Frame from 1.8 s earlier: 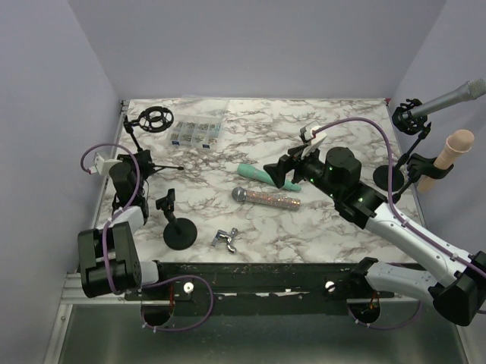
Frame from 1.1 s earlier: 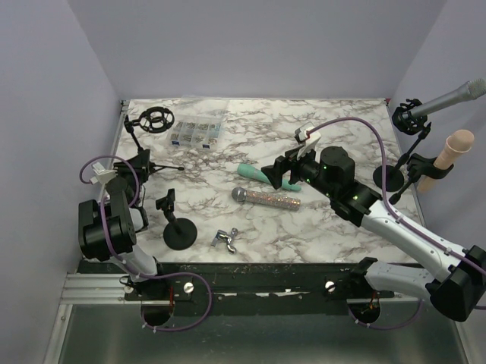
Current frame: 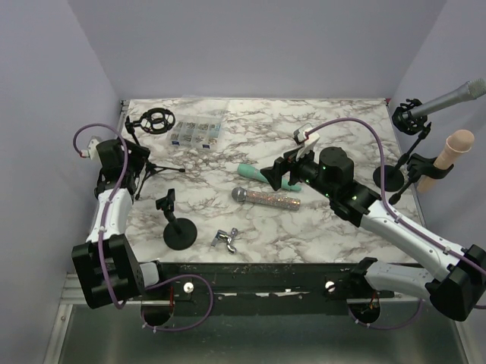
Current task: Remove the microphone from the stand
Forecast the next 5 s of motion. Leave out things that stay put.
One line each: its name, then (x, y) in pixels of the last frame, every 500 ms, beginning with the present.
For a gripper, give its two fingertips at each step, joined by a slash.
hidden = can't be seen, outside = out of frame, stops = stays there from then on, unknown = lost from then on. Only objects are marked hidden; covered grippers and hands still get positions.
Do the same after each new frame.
robot's left gripper: (136, 166)/(146, 148) (146, 165)/(152, 156) (145, 160)/(149, 156) (137, 161)/(145, 149) (142, 155)/(144, 151) (144, 153)/(146, 149) (146, 153)/(146, 150) (149, 159)/(148, 151) (143, 164)/(146, 150) (120, 156)/(130, 139) (113, 122)/(125, 108)

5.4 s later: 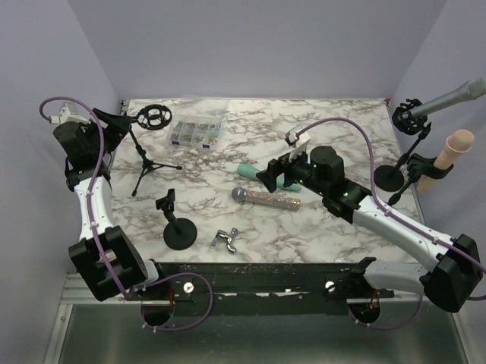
black tripod stand with shock mount: (150, 149) (153, 158) stops
robot's left gripper: (119, 130)/(129, 117) (119, 136)/(129, 123) (124, 154)/(136, 139) (140, 125)/(160, 119) (182, 122)/(203, 130) (193, 123)/(212, 134) (205, 127)/(222, 140) (208, 128)/(225, 141) stops
robot's right gripper: (257, 174)/(277, 159) (257, 174)/(277, 159) (257, 174)/(277, 159) (257, 174)/(277, 159) (276, 167)/(302, 156) (306, 134)/(338, 133) (368, 89)/(399, 105) (414, 89)/(437, 113) (426, 99)/(443, 122) (434, 101)/(443, 116) (441, 99)/(448, 109)

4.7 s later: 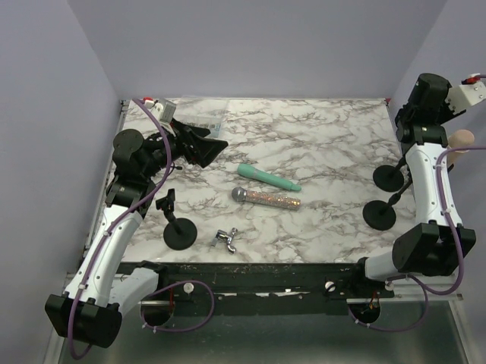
silver microphone: hidden hidden hidden (332, 83) (269, 170) (260, 219) stops
robot's left gripper: (210, 130)/(227, 141) (210, 130)/(227, 141) (210, 130)/(227, 141) (208, 128)/(225, 139) (162, 124)/(190, 126) (151, 128)/(179, 126) (151, 128)/(180, 126) (155, 125)/(184, 122) (161, 111)/(191, 115) (169, 113)/(198, 121) (173, 113)/(201, 122)
robot's right gripper: (435, 103)/(441, 113) (446, 94)/(453, 104) (437, 60)/(448, 68) (298, 93)/(306, 88) (263, 181)/(270, 173) (260, 227)/(263, 217) (265, 226)/(267, 217) (263, 226)/(266, 214) (257, 218)/(265, 197) (280, 152)/(308, 142) (345, 147)/(369, 157)

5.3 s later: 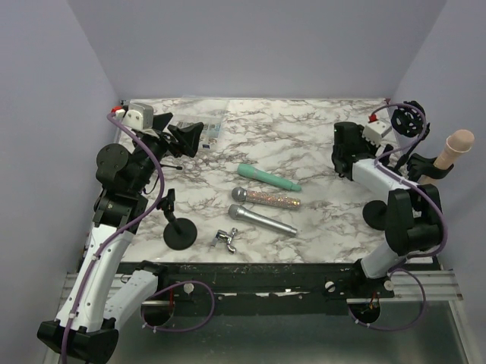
black round-base stand with shock mount: (402, 146) (402, 142) (401, 141) (399, 138) (387, 131) (366, 130) (355, 132) (350, 134) (337, 134) (325, 127) (316, 123)
robot's left gripper: (173, 113)/(202, 122) (178, 114)/(206, 123) (181, 115)/(208, 123) stops
robot's right gripper: (369, 147)/(388, 161) (394, 146)/(411, 164) (396, 147)/(411, 162) (384, 139)/(404, 153) (373, 135)/(395, 146) (366, 135)/(388, 144) (350, 126)/(373, 128) (353, 125)/(359, 124) (338, 132)/(344, 132) (323, 115)/(329, 115) (314, 120)/(320, 120)

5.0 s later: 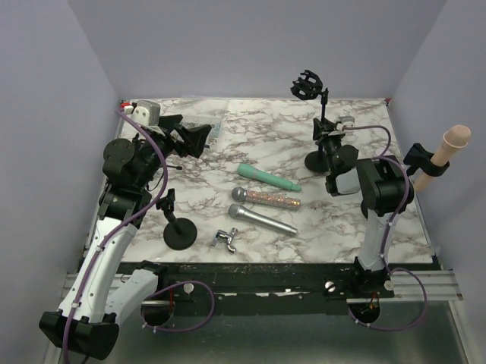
black round-base stand with shock mount: (316, 122) (317, 132) (318, 133) stops
robot's right gripper: (314, 119)/(320, 119) (309, 148)/(325, 146) (327, 139)/(351, 144) (322, 134)/(347, 140) (316, 136)/(340, 141) (328, 122)/(354, 128) (339, 110)/(363, 116) (335, 111)/(353, 115) (331, 124)/(348, 128) (335, 112)/(352, 116) (335, 107)/(352, 111)

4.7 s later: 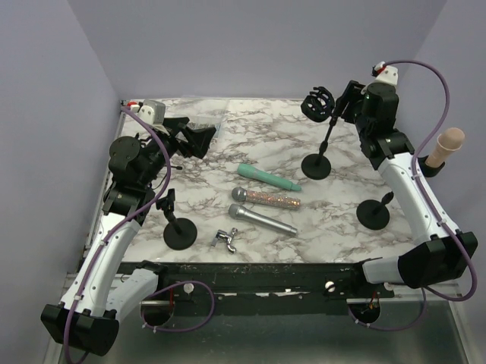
black round-base stand with shock mount: (320, 133) (318, 136) (317, 139) (316, 141) (316, 143) (315, 146) (314, 145) (313, 145) (316, 140) (328, 125) (339, 114)
robot's right gripper: (339, 100)/(357, 105) (333, 109)/(350, 114) (333, 112)/(349, 117) (328, 124)/(343, 129) (327, 128)/(342, 133) (325, 131)/(342, 137) (327, 134)/(348, 139) (318, 159)/(333, 161) (316, 146)/(324, 148) (331, 129)/(337, 131) (337, 120)/(346, 123)

